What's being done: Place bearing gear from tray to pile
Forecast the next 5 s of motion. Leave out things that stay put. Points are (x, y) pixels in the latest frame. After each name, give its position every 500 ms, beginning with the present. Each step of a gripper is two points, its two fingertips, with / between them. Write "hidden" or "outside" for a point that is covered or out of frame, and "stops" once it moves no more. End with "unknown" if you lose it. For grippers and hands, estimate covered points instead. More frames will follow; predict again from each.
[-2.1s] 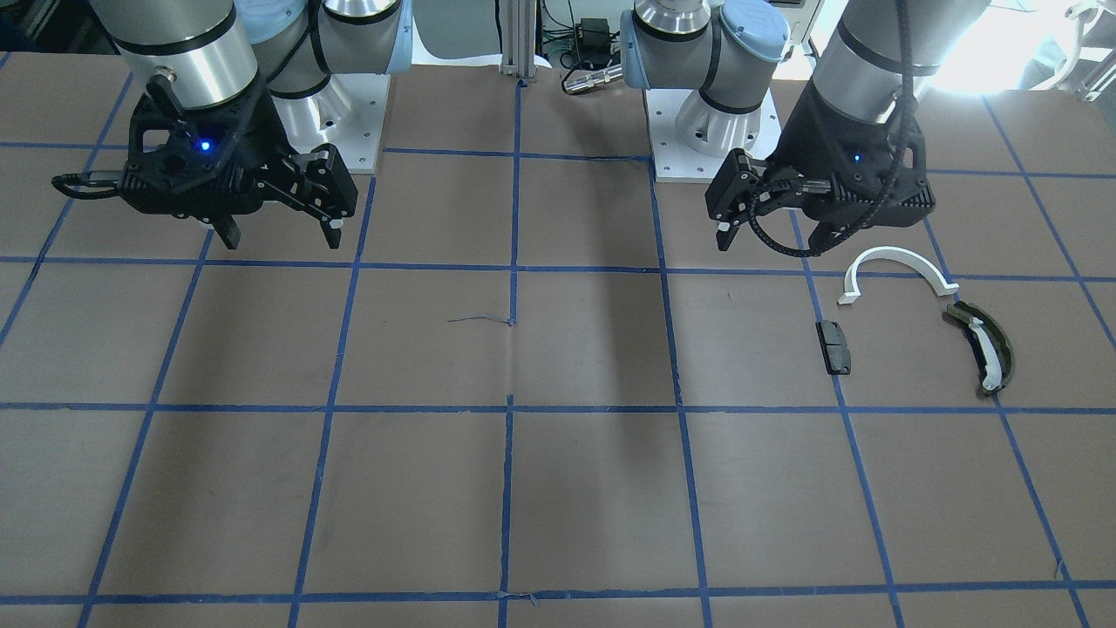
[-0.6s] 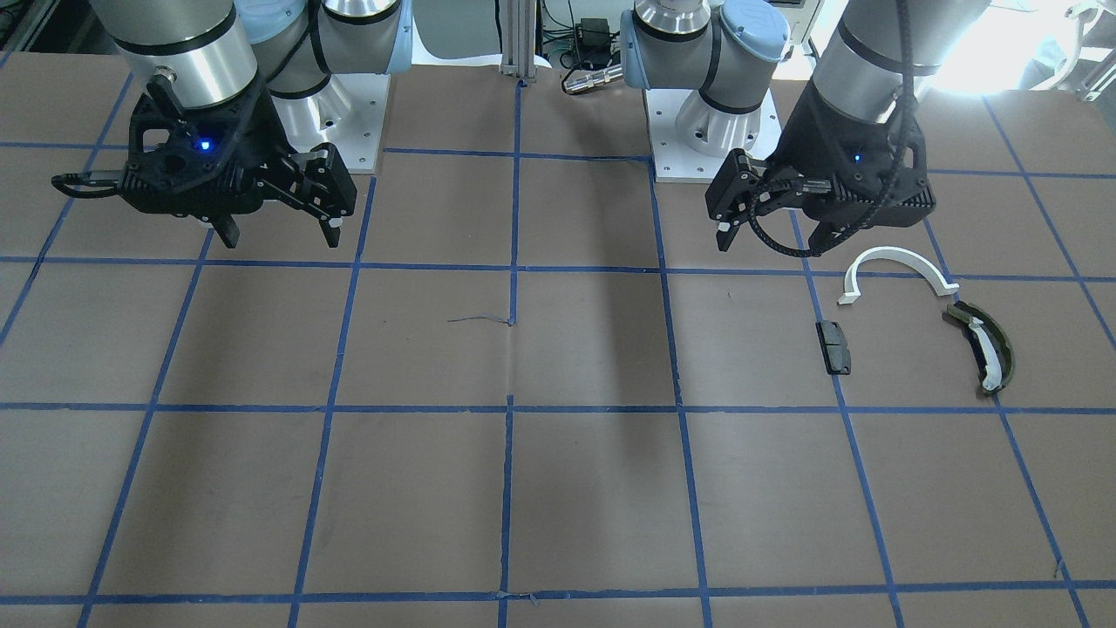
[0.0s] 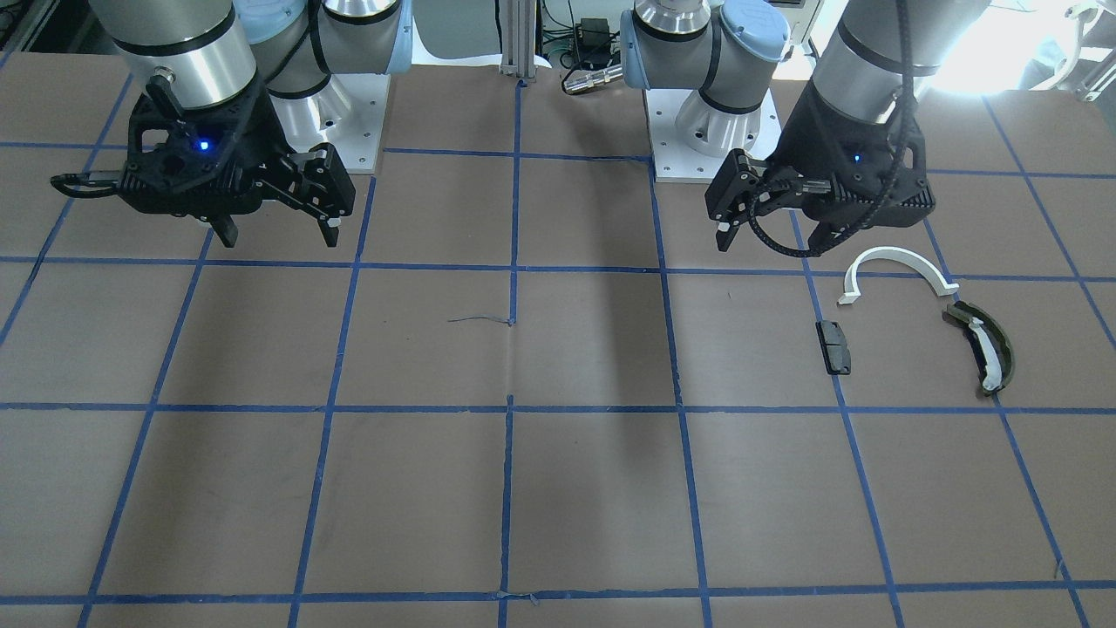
robot's right gripper: (326, 245)/(233, 246) (279, 248)/(185, 248) (90, 259)/outside outside outside outside outside outside outside outside outside

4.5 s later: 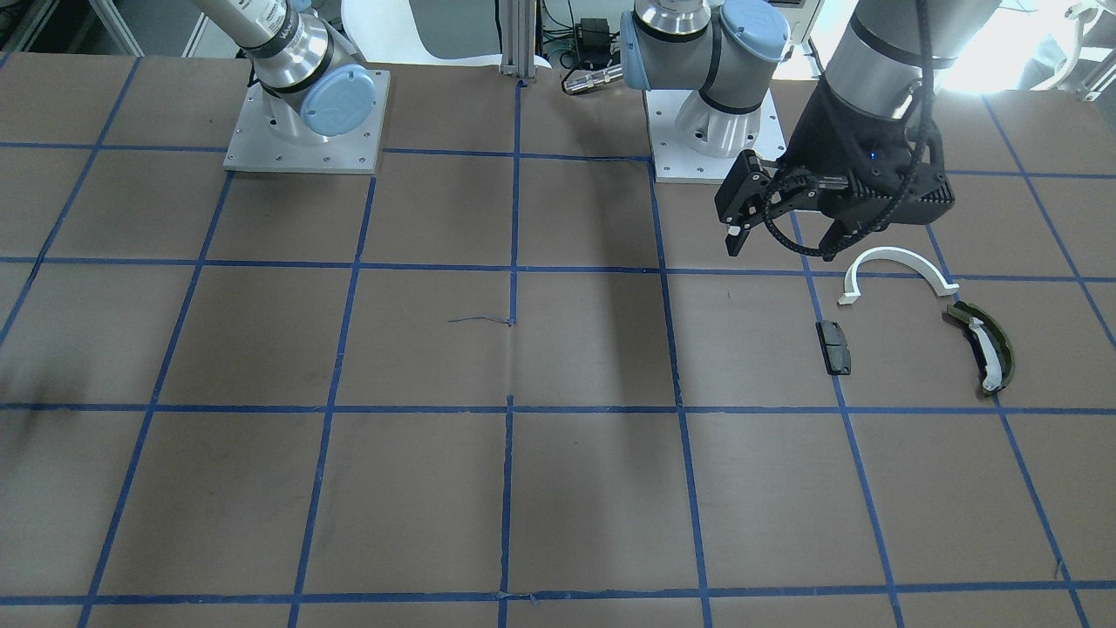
robot's left gripper: (820, 256)/(733, 252) (820, 256)/(733, 252) (820, 256)/(733, 252) (819, 256)/(733, 252) (819, 257)/(732, 253) (818, 257)/(732, 253) (820, 257)/(733, 253) (820, 257)/(733, 253) (808, 272)/(722, 269) (675, 347)/(594, 343) (570, 411)/(499, 408)
robot's right gripper: outside outside (94, 382)/(75, 396) (268, 392)/(250, 404) (422, 416)/(406, 424) (506, 406)/(490, 412) (517, 406)/(483, 417) (428, 416)/(357, 429) (231, 409)/(151, 425) (22, 364)/outside outside

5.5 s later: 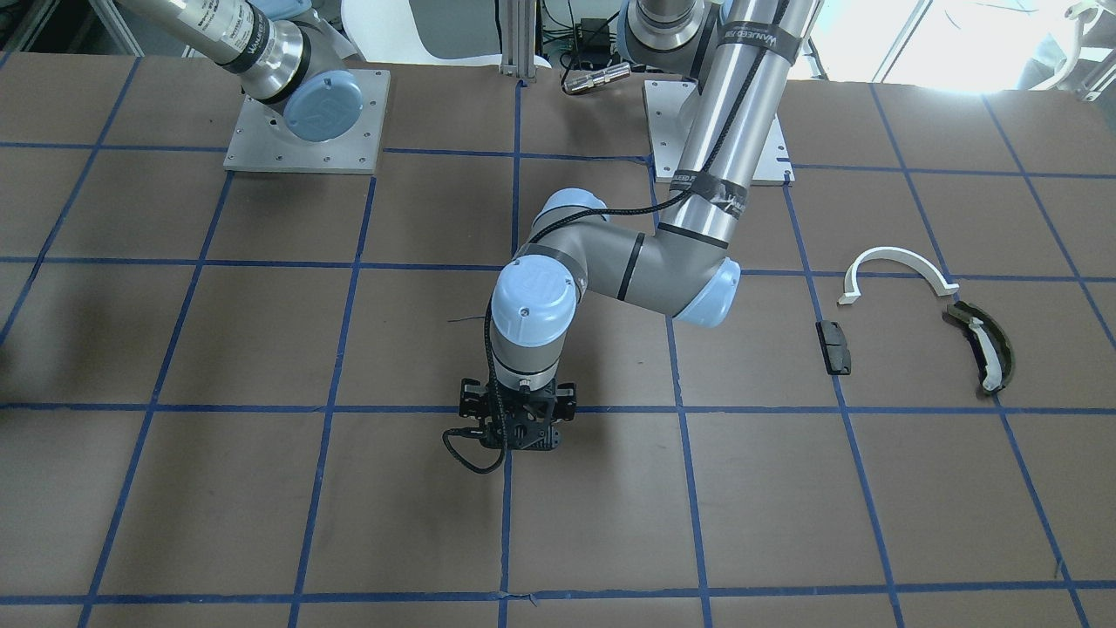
robot's left gripper: (544, 431)/(484, 429) (537, 418)/(484, 417) (521, 419)/(497, 418) (527, 422)/(506, 421) (664, 420)/(642, 418) (871, 389)/(850, 386) (947, 340)/(929, 336) (924, 335)/(906, 331) (975, 340)/(931, 331) (970, 358)/(913, 345) (775, 401)/(716, 390)
robot's right gripper: outside outside outside outside outside (111, 437)/(89, 449) (401, 437)/(383, 442) (517, 416)/(501, 419) (509, 408)/(466, 412) (391, 325)/(306, 322) (336, 252)/(246, 250)

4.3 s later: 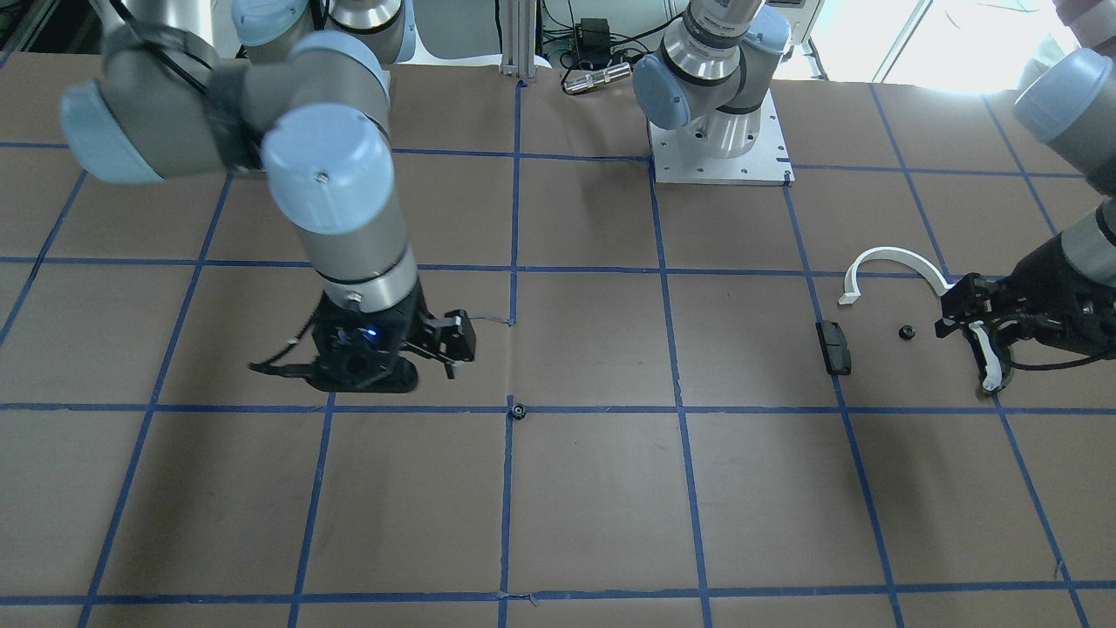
robot's left gripper: (994, 344)/(942, 333) (878, 385)/(819, 374) (671, 408)/(618, 400) (572, 410)/(521, 409) (547, 412)/(502, 414) (531, 414)/(506, 415) (539, 423)/(523, 424) (696, 421)/(679, 421) (858, 371)/(841, 369) (903, 333)/(889, 331) (894, 333)/(881, 331)
robot's right gripper: (456, 378)/(381, 378) (347, 271)/(258, 268) (329, 236)/(238, 234) (324, 229)/(231, 226) stops

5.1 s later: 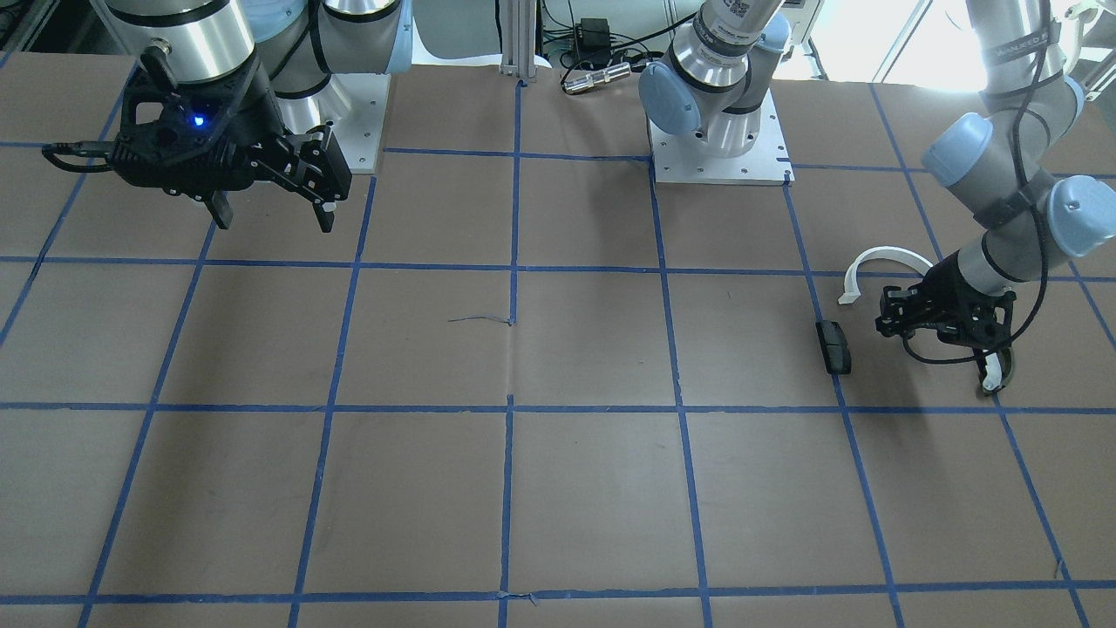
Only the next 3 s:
robot's left gripper: (894, 334)/(881, 333) (904, 332)/(890, 331) (930, 332)/(887, 328) (904, 315)/(850, 309) (825, 260)/(750, 261) (806, 214)/(721, 218) (834, 218)/(751, 226)

